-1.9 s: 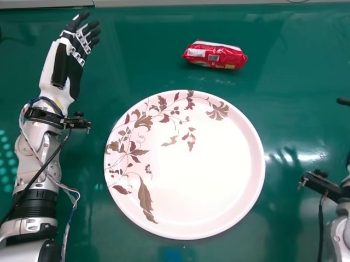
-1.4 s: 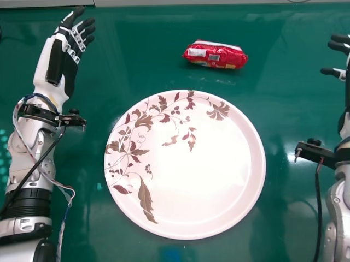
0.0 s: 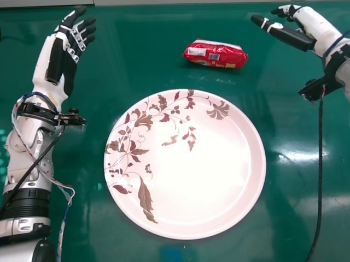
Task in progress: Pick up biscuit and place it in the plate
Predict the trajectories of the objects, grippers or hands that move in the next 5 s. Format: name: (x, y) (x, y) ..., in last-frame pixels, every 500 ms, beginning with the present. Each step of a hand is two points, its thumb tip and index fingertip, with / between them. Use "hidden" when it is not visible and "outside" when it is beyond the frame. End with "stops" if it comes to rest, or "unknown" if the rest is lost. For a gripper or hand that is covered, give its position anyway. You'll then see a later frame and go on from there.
left robot hand: (85, 8)/(95, 20) (86, 9)/(96, 20) (87, 11)/(97, 21) (88, 12)/(98, 22) (87, 10)/(97, 21) (86, 8)/(97, 20) (85, 7)/(96, 20) (84, 7)/(96, 20) (80, 5)/(90, 17) (66, 3)/(77, 15) (63, 0)/(74, 12)
right robot hand: (252, 18)/(272, 12) (238, 38)/(259, 30) (225, 54)/(247, 44) (217, 62)/(239, 47) (220, 58)/(242, 36) (223, 55)/(244, 25) (213, 61)/(230, 31) (203, 68)/(217, 36) (199, 64)/(214, 36) (195, 67)/(213, 41) (192, 64)/(210, 44)

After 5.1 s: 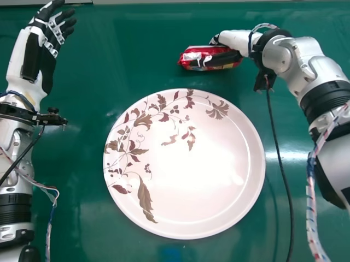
red biscuit packet: (210, 58) (211, 71) (211, 69) (211, 69) (211, 69) (211, 69) (212, 70) (209, 66) (213, 63) (210, 46) (189, 53)
left robot hand: (62, 0)/(74, 11) (53, 0)/(68, 4) (48, 0)/(65, 1) (48, 0)/(65, 1) (47, 0)/(64, 2) (45, 0)/(62, 1) (45, 0)/(63, 0) (41, 0)/(60, 0) (38, 0)/(58, 0) (38, 0)/(59, 0) (43, 0)/(62, 0)
right robot hand: (191, 63)/(209, 45) (197, 44)/(206, 45) (206, 38)/(215, 40) (206, 51)/(220, 46) (206, 65)/(225, 51) (205, 77)/(226, 59) (208, 85)/(226, 62) (212, 81)/(221, 60) (217, 77)/(225, 57) (212, 63)/(225, 40) (187, 72)/(206, 44)

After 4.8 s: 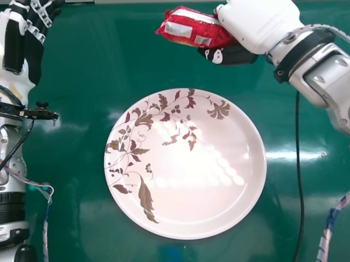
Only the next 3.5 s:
red biscuit packet: (200, 30) (172, 86) (172, 144) (175, 139) (176, 144) (177, 149) stops
left robot hand: (40, 0)/(60, 0) (48, 0)/(65, 0) (53, 0)/(68, 0) (52, 0)/(68, 0) (53, 0)/(69, 0) (54, 0)/(71, 0) (62, 0)/(78, 0) (76, 0)/(89, 1)
right robot hand: (199, 50)/(218, 22) (170, 106)/(186, 77) (171, 162)/(183, 133) (171, 157)/(184, 126) (184, 117)/(200, 76) (207, 66)/(230, 19) (343, 27)/(349, 3) (331, 45)/(335, 19)

